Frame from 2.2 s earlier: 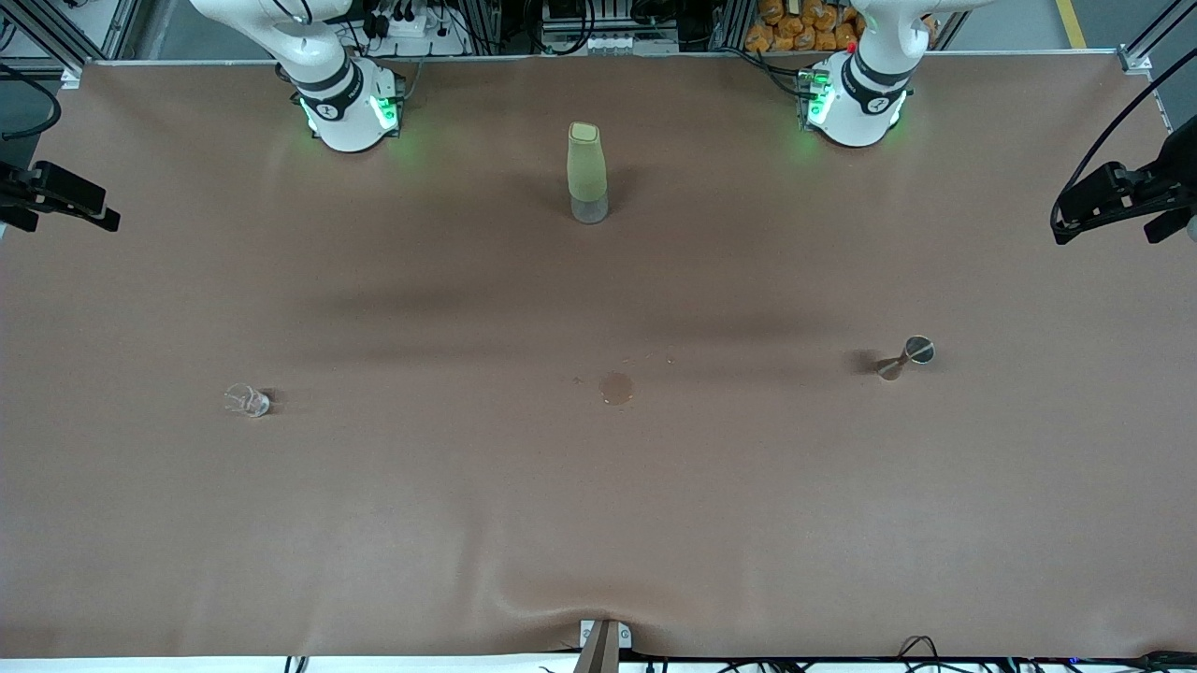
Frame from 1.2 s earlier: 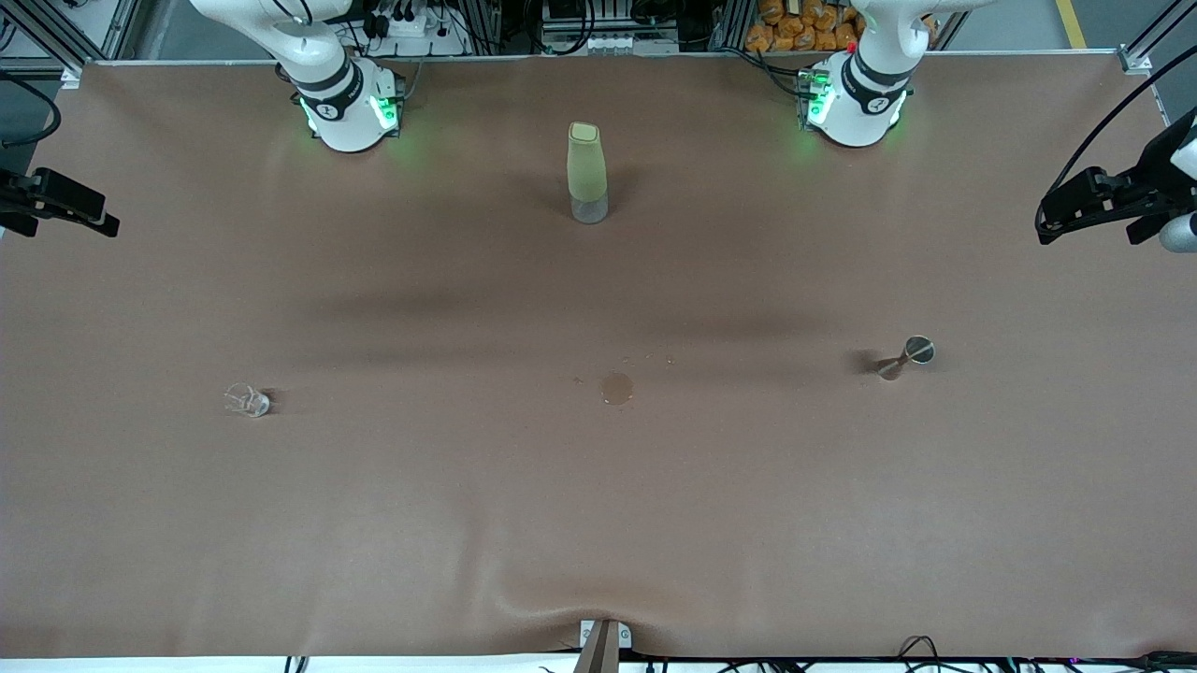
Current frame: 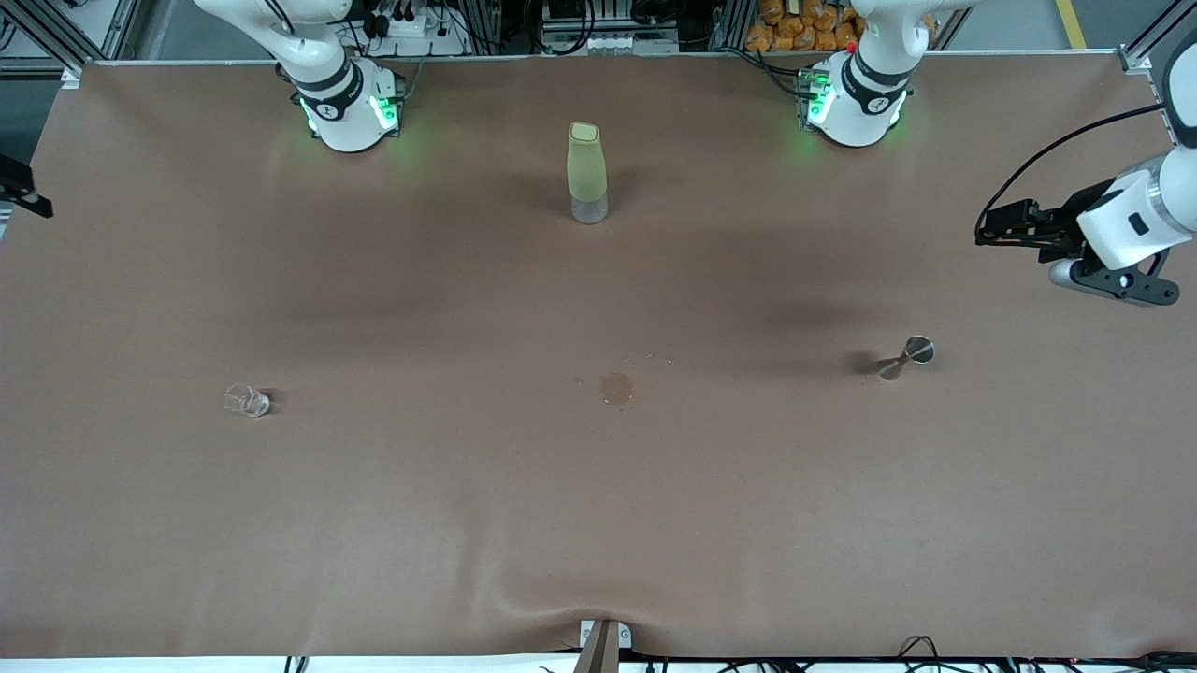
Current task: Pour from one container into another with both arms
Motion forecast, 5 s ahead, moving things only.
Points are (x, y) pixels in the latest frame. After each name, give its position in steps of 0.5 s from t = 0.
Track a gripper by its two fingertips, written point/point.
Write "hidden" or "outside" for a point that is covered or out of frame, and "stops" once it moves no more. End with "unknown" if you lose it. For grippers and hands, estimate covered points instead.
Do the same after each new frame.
robot's left gripper: (979, 241)/(1037, 257) (973, 239)/(1017, 271) (976, 250)/(1002, 294) (952, 278)/(967, 328) (942, 296)/(954, 347) (923, 316)/(932, 363) (915, 332)/(924, 376) (906, 340)/(913, 377) (898, 345)/(906, 379) stops
robot's right gripper: outside/(47, 211) outside outside outside (57, 381)/(80, 324) (129, 408)/(148, 357) (155, 411)/(180, 366) (191, 416)/(218, 373) (212, 414)/(239, 371) (227, 412)/(252, 369) (240, 423)/(266, 379)

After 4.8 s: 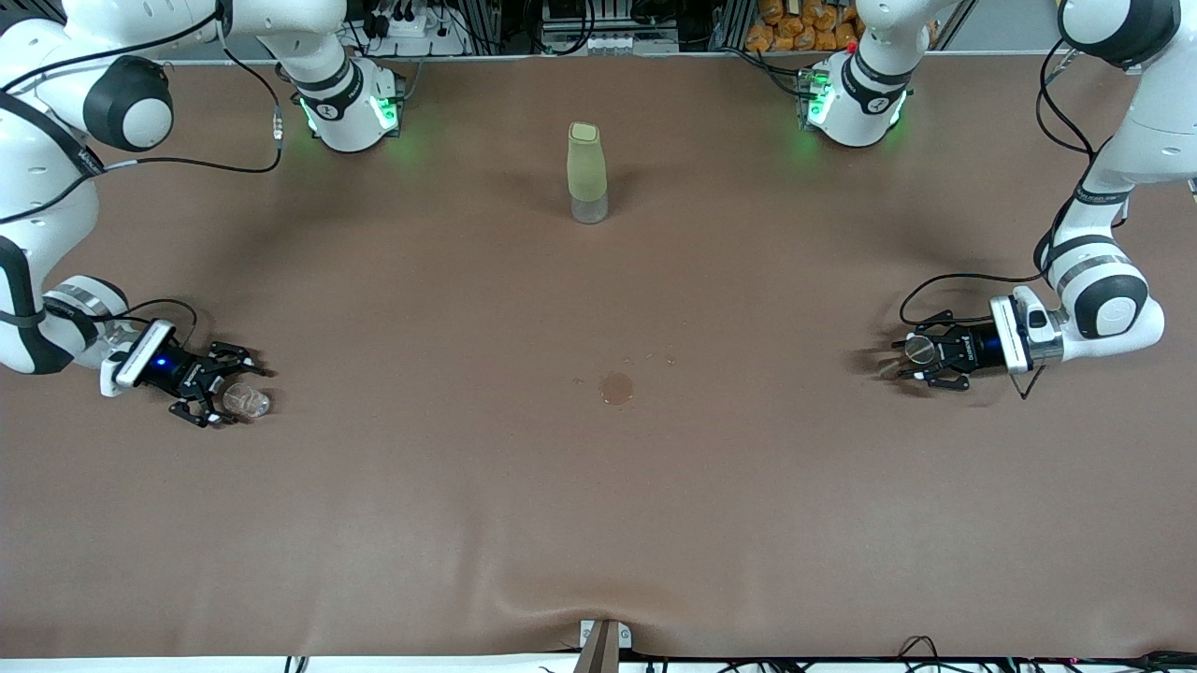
small clear glass: (247, 400) (247, 400) (251, 398) (265, 396) (296, 393) (312, 353) (321, 294) (340, 275) (418, 275) (490, 282) (543, 307)
metal jigger: (907, 357) (907, 357) (905, 357) (880, 372) (774, 372) (655, 367) (591, 353) (582, 353) (574, 353) stops
robot's left gripper: (892, 348)/(898, 375) (892, 351)/(897, 372) (892, 357)/(894, 368) (872, 372)/(874, 384) (761, 375)/(760, 387) (643, 369)/(641, 381) (581, 354)/(580, 367) (573, 353)/(572, 366) (567, 353)/(567, 366) stops
robot's right gripper: (235, 420)/(261, 376) (249, 428)/(275, 384) (270, 420)/(282, 401) (291, 415)/(295, 406) (330, 406)/(332, 396) (350, 361)/(351, 350) (360, 302)/(360, 291) (383, 283)/(384, 271) (470, 289)/(471, 277) (535, 292)/(536, 280) (599, 315)/(602, 304)

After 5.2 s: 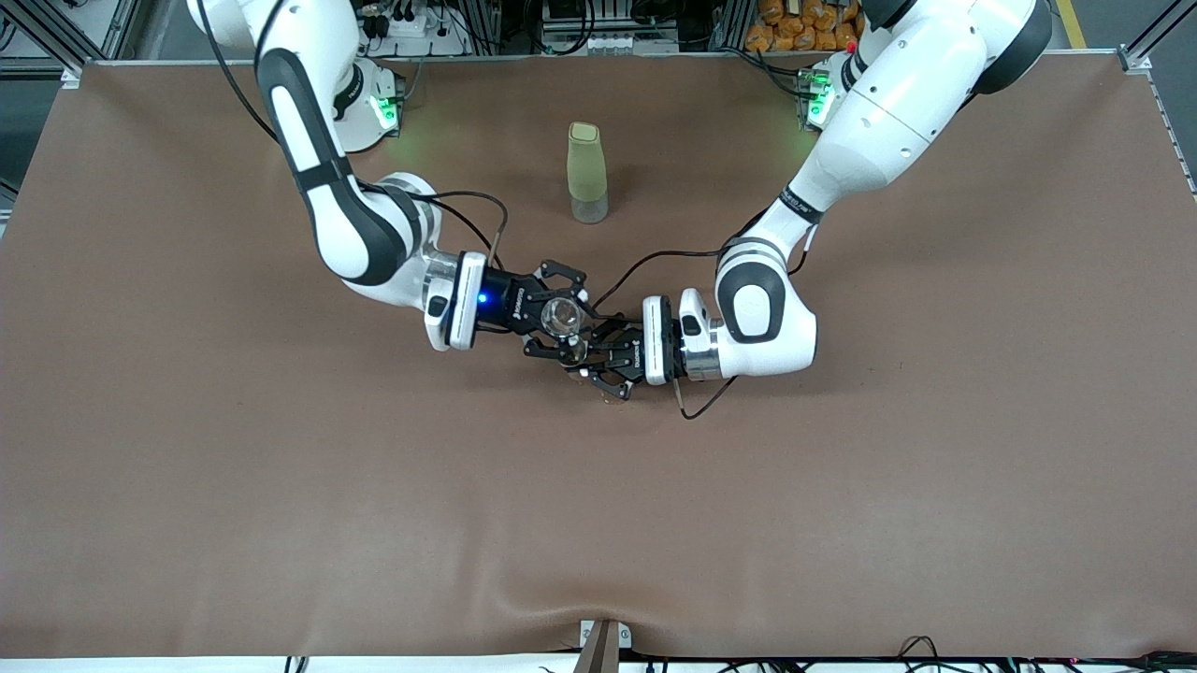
metal jigger: (570, 353) (575, 357) (580, 368) stops
robot's left gripper: (563, 356)/(563, 369) (565, 359)/(565, 371) (571, 372)/(572, 384) (574, 376)/(574, 388) (573, 378)/(573, 390) (571, 381)/(572, 393) (570, 381)/(571, 393) (564, 377)/(565, 390) stops

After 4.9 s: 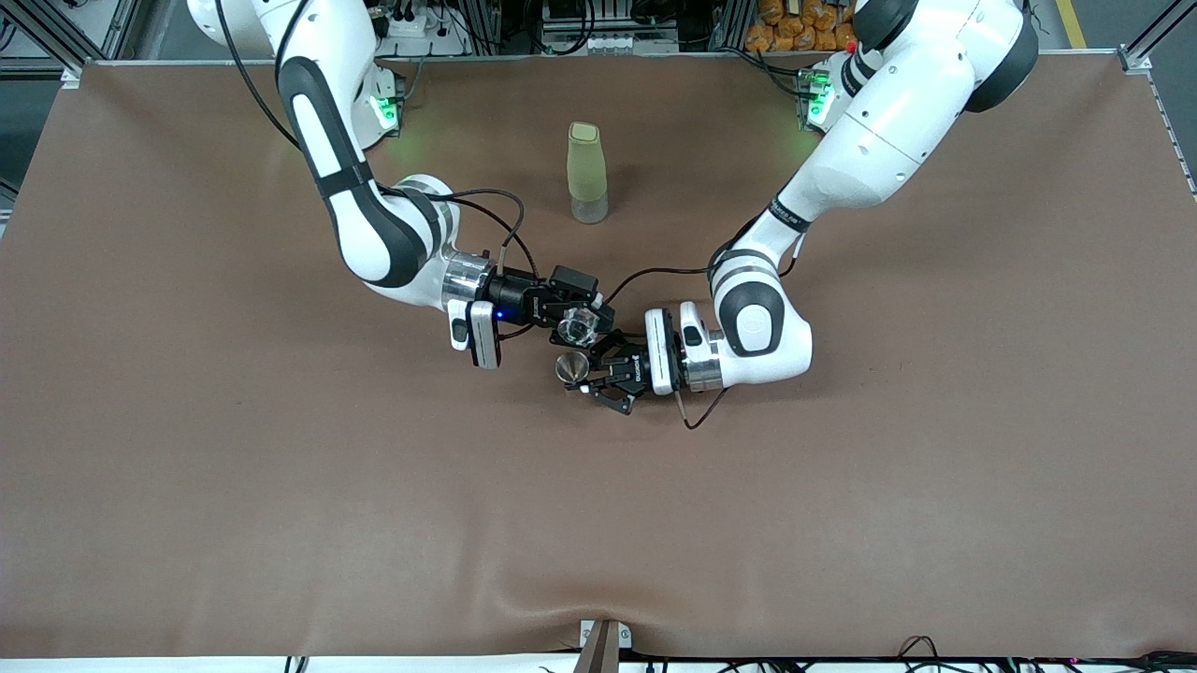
small clear glass: (578, 325) (578, 325) (578, 325) (578, 325) (577, 326) (573, 331) (578, 331) (576, 333) (544, 346) (475, 350) (371, 337)
metal jigger: (572, 372) (574, 370) (576, 369) (578, 370) (580, 372) (580, 372) (580, 372) (580, 372) (581, 374) (638, 399) (735, 406)
robot's left gripper: (562, 375)/(563, 387) (563, 375)/(564, 387) (564, 372)/(564, 384) (566, 374)/(567, 386) (568, 375)/(569, 387) (568, 375)/(569, 388) (568, 375)/(569, 388) (567, 374)/(568, 387) (568, 375)/(569, 388) (612, 404)/(614, 417) (721, 410)/(721, 422)
robot's right gripper: (626, 326)/(627, 318) (628, 325)/(628, 318) (627, 324)/(627, 317) (628, 322)/(628, 316) (628, 320)/(628, 316) (621, 325)/(619, 321) (625, 321)/(623, 318) (627, 320)/(626, 317) (596, 344)/(596, 333) (536, 361)/(537, 349) (408, 344)/(408, 332)

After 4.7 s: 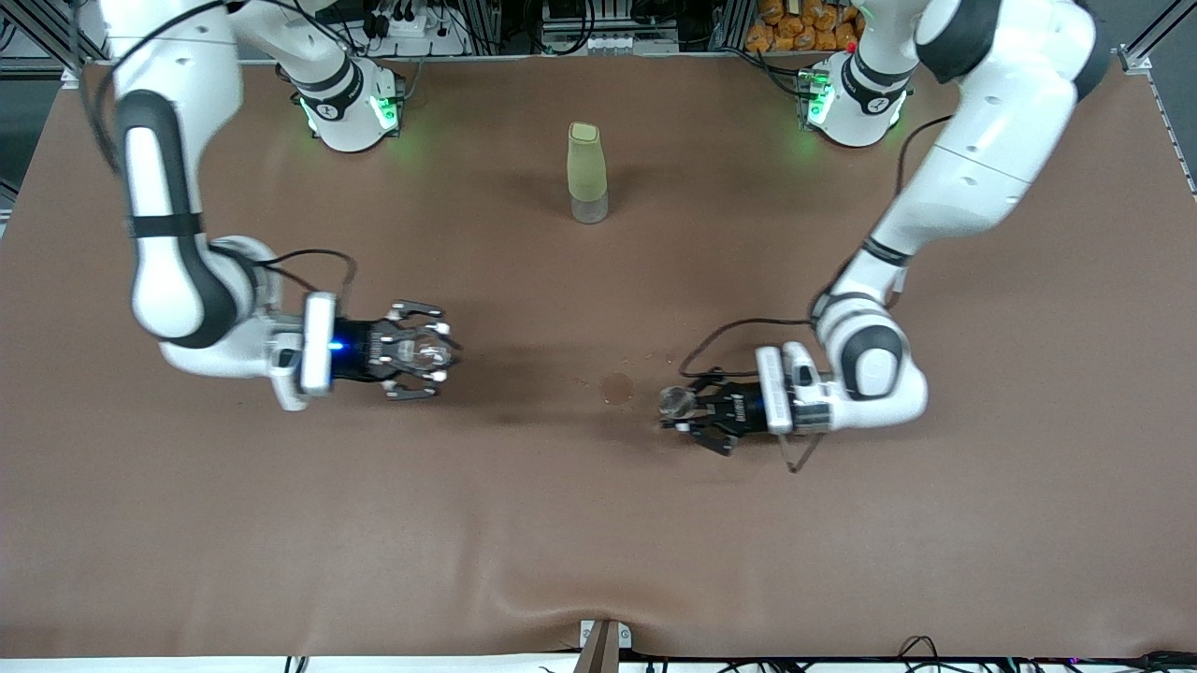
small clear glass: (430, 351) (327, 327) (301, 328) (277, 331) (292, 367) (299, 375) (306, 377) stops
metal jigger: (673, 409) (782, 402) (832, 379) (878, 358) (885, 355) stops
robot's left gripper: (657, 412)/(658, 425) (772, 403)/(772, 415) (842, 374)/(841, 385) (866, 352)/(864, 363) (873, 349)/(871, 360) (886, 333)/(881, 376) (980, 338)/(984, 388) (1006, 357)/(1013, 409) (984, 358)/(1013, 396) (934, 365)/(993, 386) (1023, 338)/(1105, 348)
robot's right gripper: (473, 359)/(474, 347) (366, 334)/(366, 323) (303, 332)/(304, 322) (313, 343)/(314, 334) (327, 378)/(329, 369) (332, 387)/(334, 379) (333, 391)/(337, 375) (320, 406)/(330, 359) (283, 378)/(281, 330) (191, 333)/(193, 289) (110, 251)/(138, 221)

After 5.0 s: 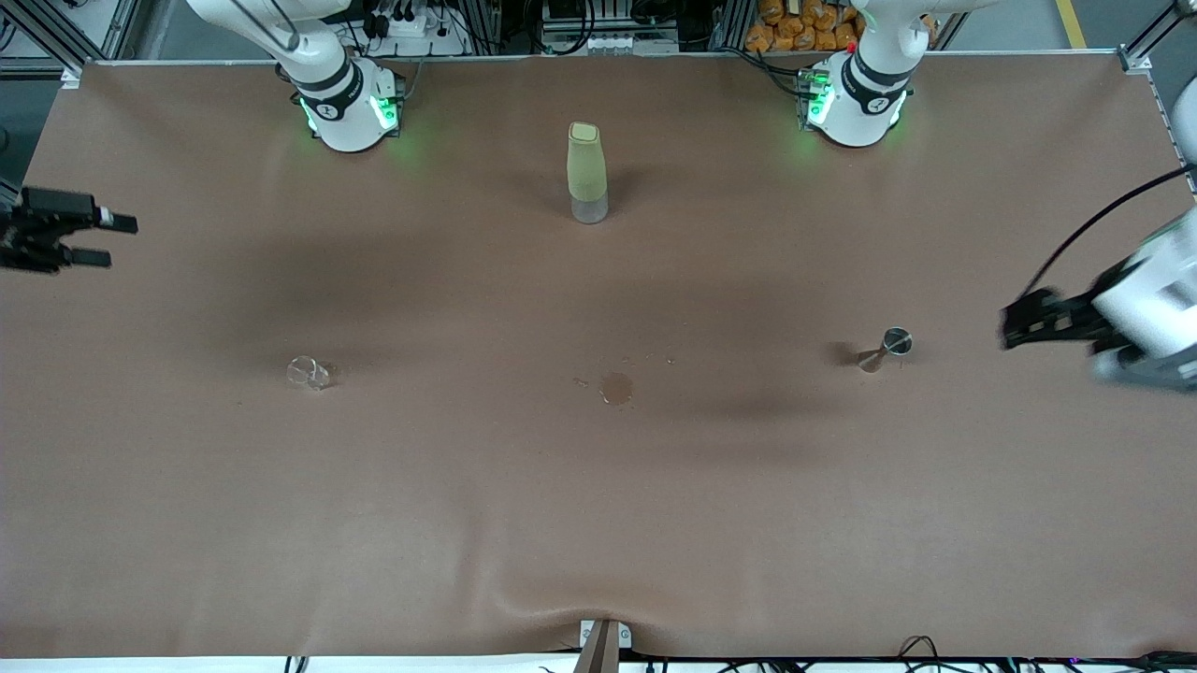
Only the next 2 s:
robot's left gripper: (1008, 343)/(1088, 354) (1065, 248)/(1154, 247) (1080, 228)/(1170, 224) (1043, 225)/(1125, 222) (1031, 228)/(1110, 222)
robot's right gripper: (114, 259)/(139, 227) (96, 188)/(157, 174) (84, 179)/(156, 178) (80, 184)/(156, 185) (62, 190)/(137, 194)

